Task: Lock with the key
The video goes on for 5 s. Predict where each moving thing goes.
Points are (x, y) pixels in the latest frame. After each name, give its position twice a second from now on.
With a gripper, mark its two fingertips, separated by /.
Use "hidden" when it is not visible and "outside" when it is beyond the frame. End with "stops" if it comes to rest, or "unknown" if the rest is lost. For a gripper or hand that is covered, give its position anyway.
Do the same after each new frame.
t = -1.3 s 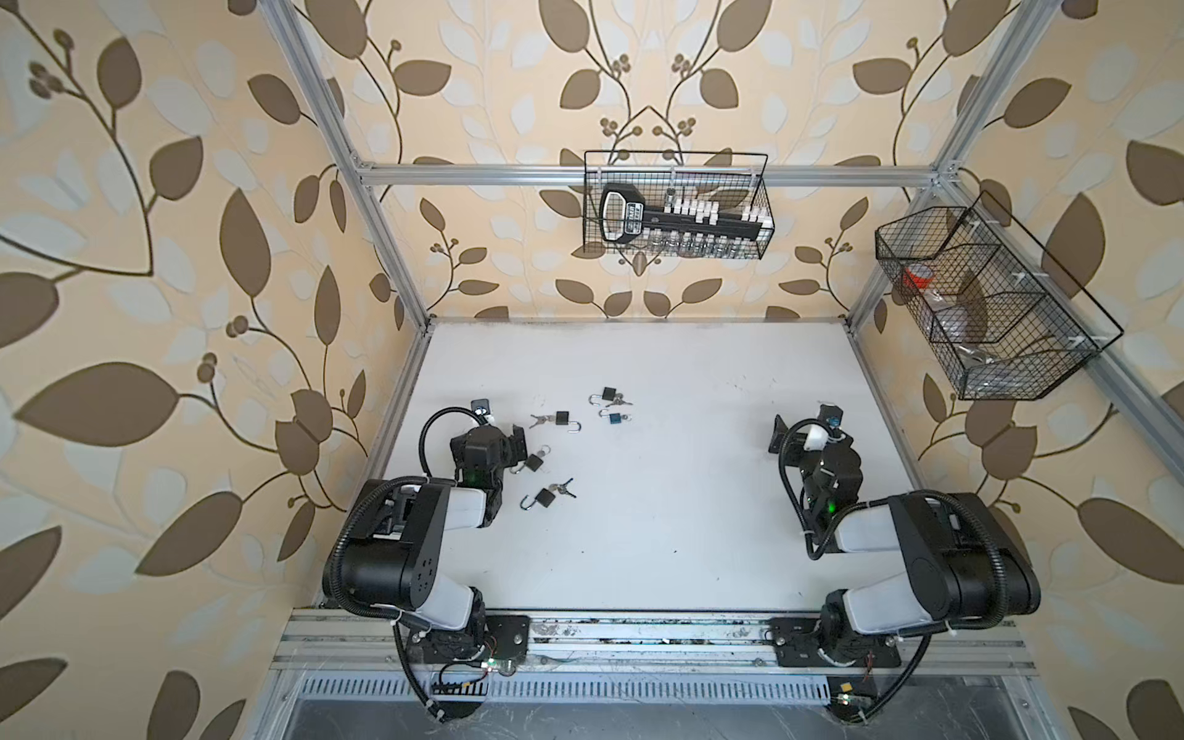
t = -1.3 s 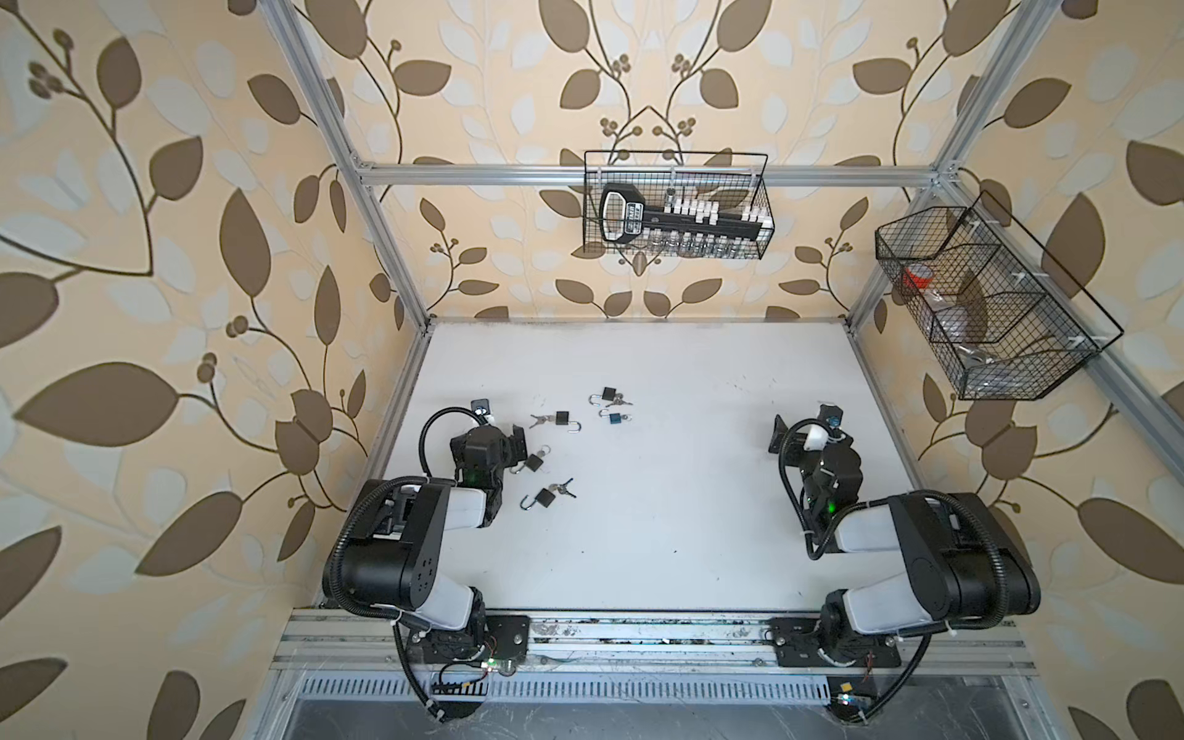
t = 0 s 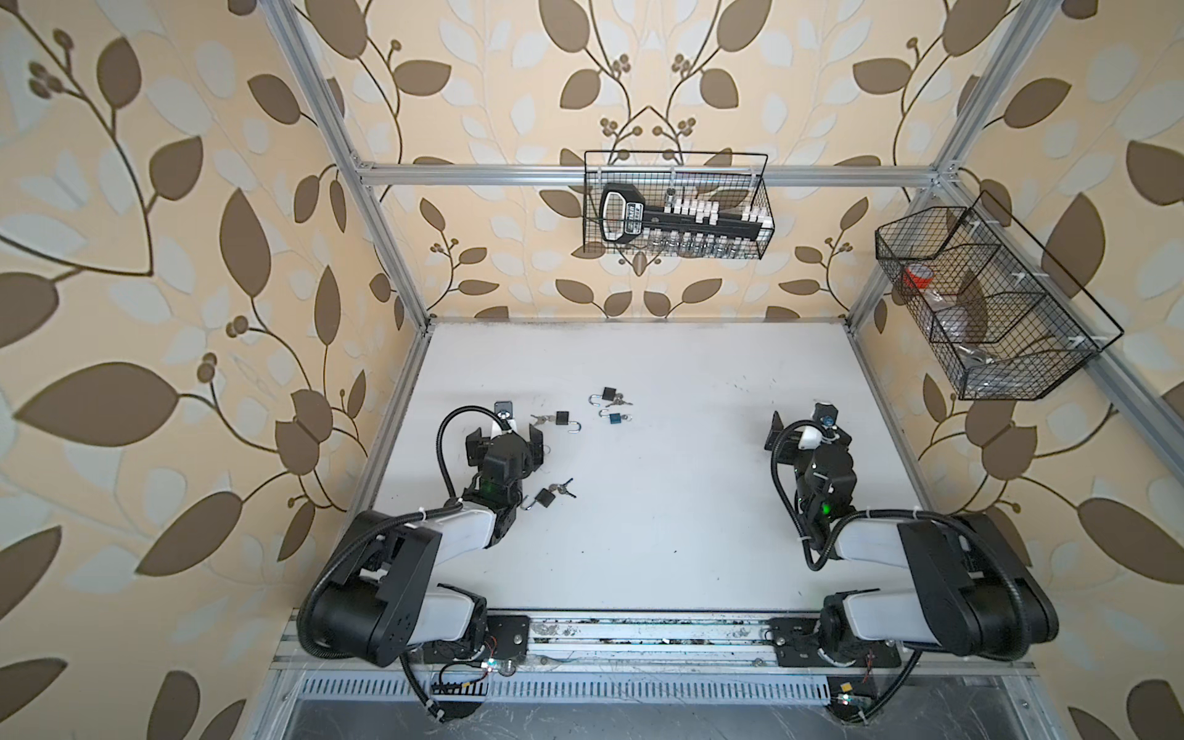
left gripper: (475, 431)/(538, 429) (497, 430)/(544, 434) (519, 428)/(550, 440) (536, 426)/(556, 443) (536, 422)/(558, 436) (536, 417)/(560, 429) (536, 416)/(561, 426) (535, 416)/(561, 426) (532, 419)/(559, 429) (529, 421)/(557, 431) (532, 408)/(563, 417)
right gripper: (775, 413)/(836, 422) (720, 432)/(770, 429) (665, 452)/(704, 436) (620, 464)/(648, 438) (610, 445)/(629, 418) (600, 426)/(610, 398) (600, 425)/(609, 401) (604, 429)/(611, 410) (606, 425)/(612, 412) (607, 424)/(612, 413) (627, 426)/(632, 417)

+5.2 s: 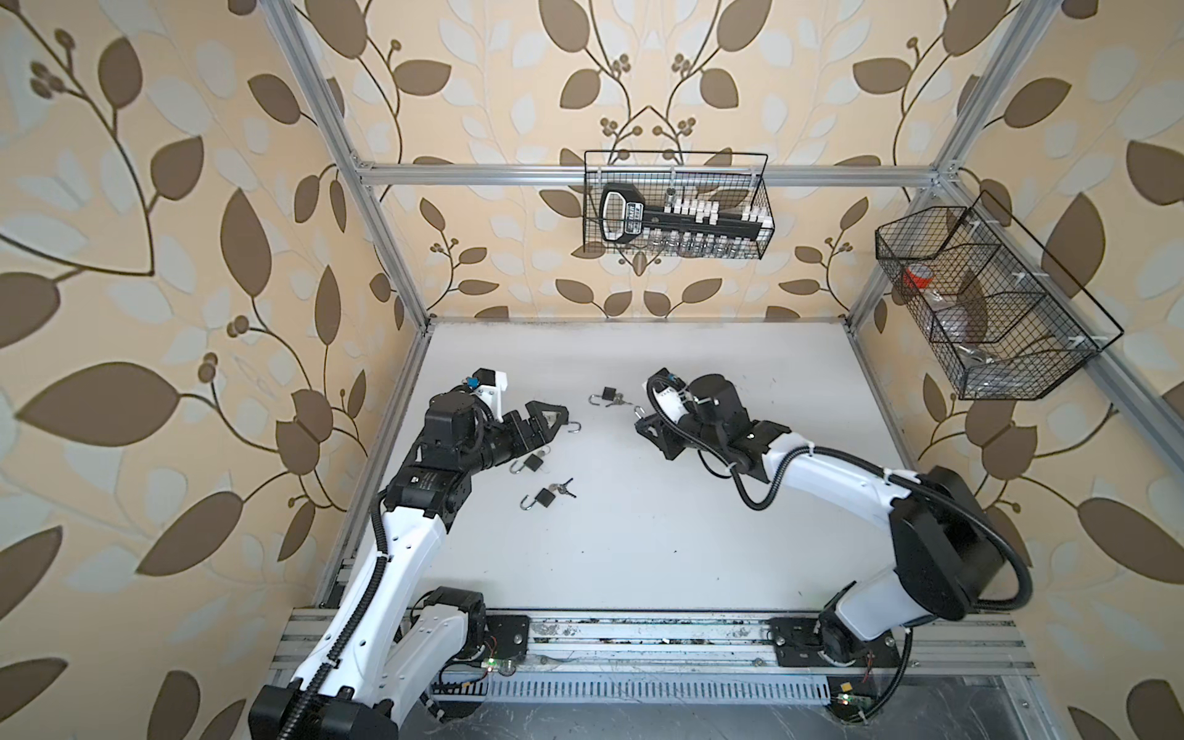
small blue padlock: (640, 420) (649, 436) (657, 451) (662, 463) (662, 469) (666, 469) (667, 467) (664, 462) (662, 458) (663, 447) (664, 436)
small silver key: hidden hidden hidden hidden (672, 488) (674, 486) (675, 484) (675, 481) (674, 476) (675, 462) (676, 449)
left gripper: (533, 401)/(566, 411) (565, 406)/(594, 421) (597, 411)/(622, 431) (625, 420)/(644, 442) (647, 435)/(658, 456) (655, 445)/(663, 462) (659, 452)/(663, 463) (658, 453)/(658, 458) (656, 449)/(656, 453) (654, 437)/(654, 441) (651, 425)/(651, 429)
right gripper: (636, 427)/(642, 420) (647, 444)/(651, 436) (658, 462)/(660, 451) (664, 474)/(665, 463) (664, 480)/(661, 469) (666, 478)/(664, 466) (668, 475)/(666, 462) (668, 471)/(666, 458) (667, 467)/(665, 454) (670, 452)/(670, 436) (673, 438)/(676, 419)

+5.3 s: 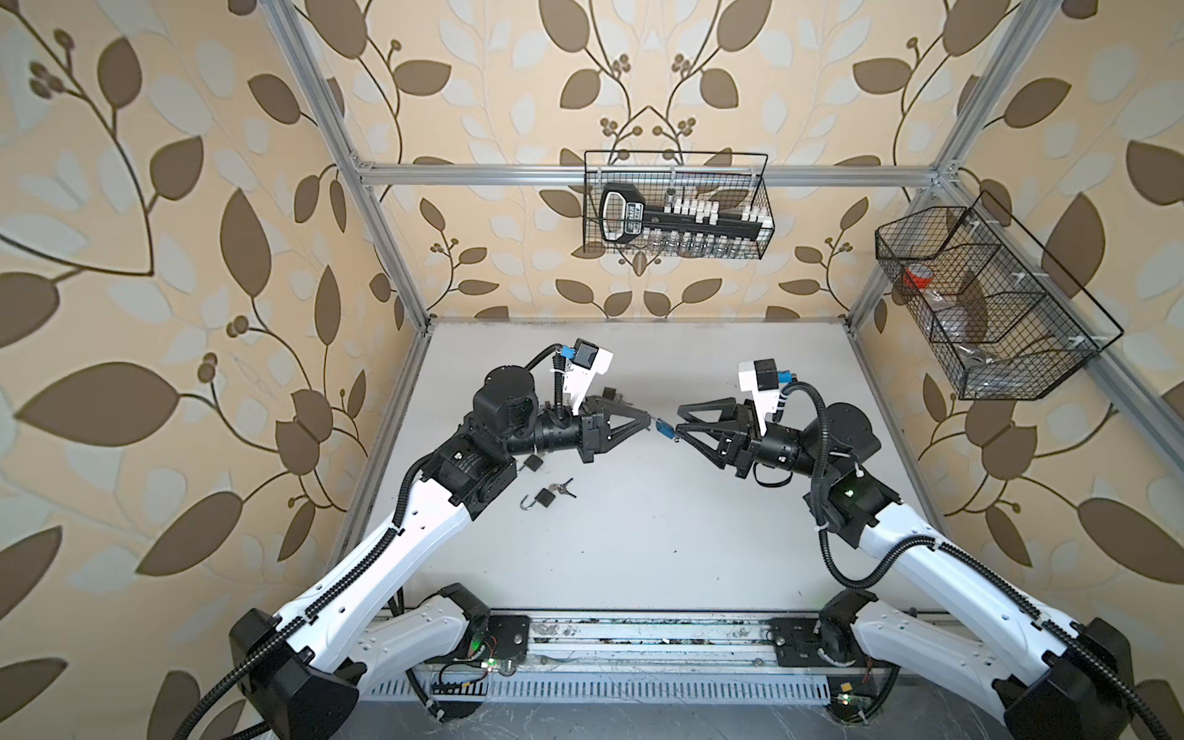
small blue padlock: (664, 429) (660, 425) (660, 425) (660, 427) (660, 429) (660, 427) (663, 429) (663, 434) (645, 421) stops
small silver key: (677, 440) (672, 438) (672, 438) hidden hidden hidden hidden (674, 448) (654, 434) stops
right gripper: (675, 429)/(679, 409) (660, 435)/(666, 416) (660, 435)/(664, 418) (660, 437)/(665, 422) (660, 438)/(666, 425) (659, 436)/(666, 422) (660, 440)/(667, 422) (666, 448)/(673, 422) (668, 439)/(682, 410) (645, 446)/(655, 424) (642, 439)/(649, 424)

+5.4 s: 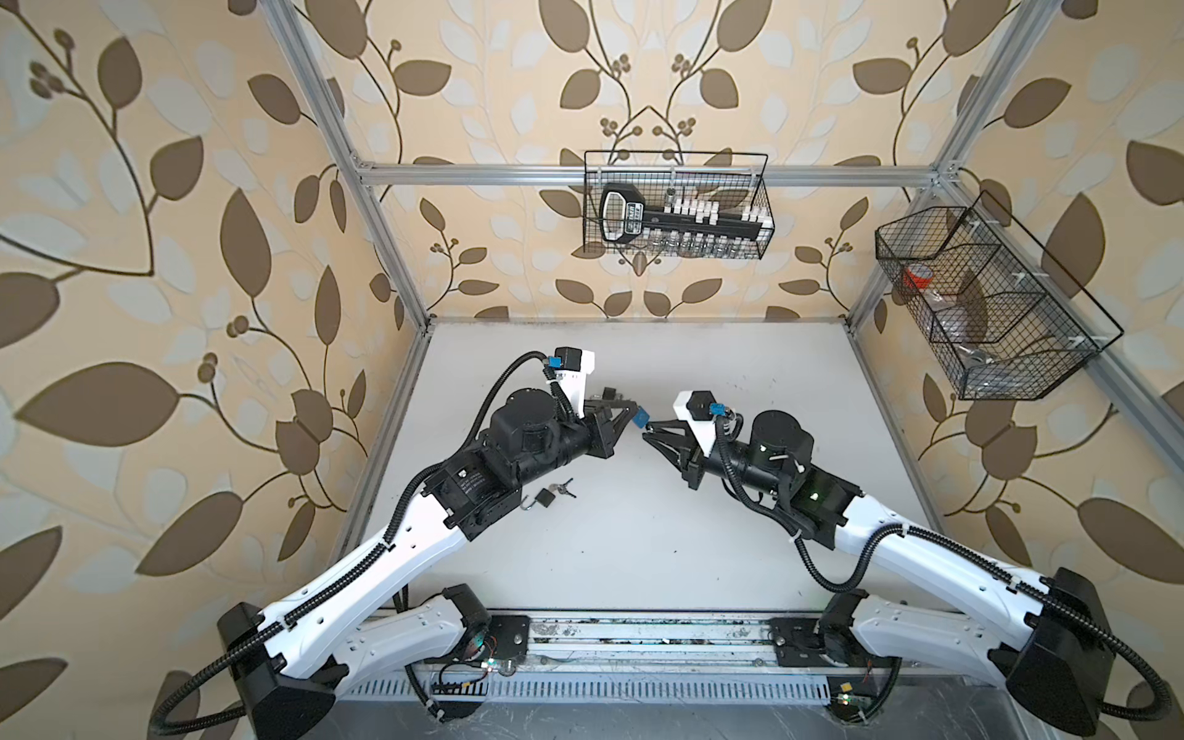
small blue padlock: (640, 418) (639, 418) (631, 409) (629, 404) (621, 409) (614, 416) (617, 421) (623, 425) stops
small silver key: (648, 429) (648, 429) (655, 442) (698, 433) (714, 435) hidden hidden hidden hidden (722, 468) (722, 468)
left gripper: (636, 405)/(636, 409) (634, 405)/(634, 409) (626, 397)/(626, 402) (625, 389)/(625, 395) (618, 395)/(618, 401) (610, 403)/(610, 408) (614, 408)/(614, 414) (619, 412)/(619, 418) (623, 414)/(623, 419) stops
right gripper: (642, 435)/(648, 425) (644, 433)/(649, 427) (656, 446)/(658, 442) (700, 437)/(701, 431) (714, 438)/(715, 432) (720, 439)/(722, 434) (720, 440)/(722, 435) (723, 453)/(725, 448) (723, 466)/(727, 455) (724, 471)/(731, 454) (727, 452)/(739, 437)

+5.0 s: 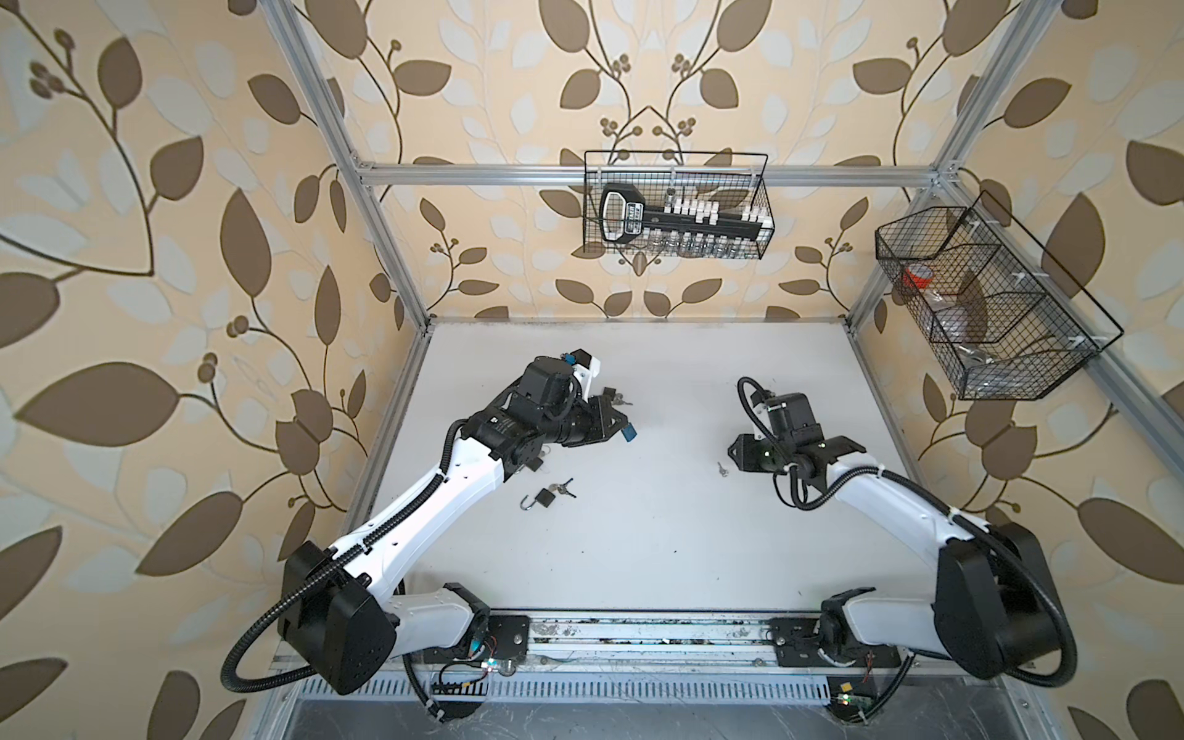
small blue padlock: (627, 431) (648, 437) (667, 445) (673, 447) (675, 447) (675, 445) hidden hidden hidden hidden hidden
left gripper: (625, 418)/(625, 424) (646, 424)/(646, 429) (667, 432)/(667, 437) (673, 434)/(673, 440) (675, 435)/(675, 440) (674, 434)/(674, 440) (666, 430)/(669, 437) (654, 424)/(662, 431) (642, 418)/(655, 431) (621, 414)/(637, 431) (605, 418)/(623, 433)
right gripper: (727, 453)/(738, 438) (720, 427)/(746, 420) (696, 440)/(718, 419) (673, 450)/(692, 426) (662, 453)/(679, 433) (663, 452)/(677, 438) (674, 443)/(685, 431) (691, 428)/(699, 419) (707, 427)/(714, 416) stops

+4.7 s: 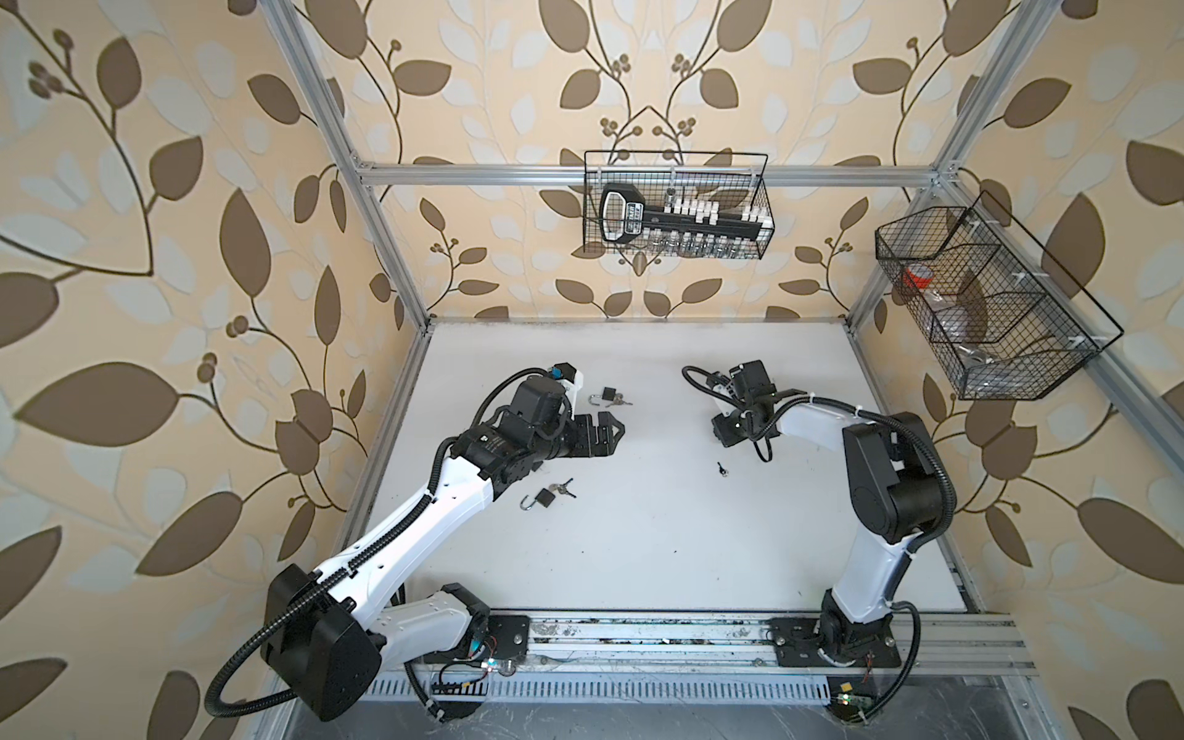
black padlock with keys: (609, 396) (609, 396) (609, 396) (609, 396) (609, 396) (609, 396) (609, 396) (610, 402) (612, 409) (642, 417) (670, 451)
left gripper: (607, 414)/(625, 429) (602, 420)/(621, 436) (586, 417)/(610, 431) (558, 412)/(587, 424) (500, 403)/(536, 410) (466, 397)/(505, 401) (461, 394)/(500, 398) (462, 394)/(500, 398) (468, 394)/(506, 398) (546, 398)/(582, 410) (607, 424)/(627, 433)
right gripper: (714, 433)/(718, 418) (712, 433)/(716, 416) (714, 431)/(719, 411) (701, 423)/(708, 403) (644, 402)/(658, 386) (609, 398)/(621, 380) (600, 399)/(610, 384) (603, 406)/(610, 392) (609, 413)/(614, 402) (638, 421)/(646, 411) (668, 455)/(673, 442)

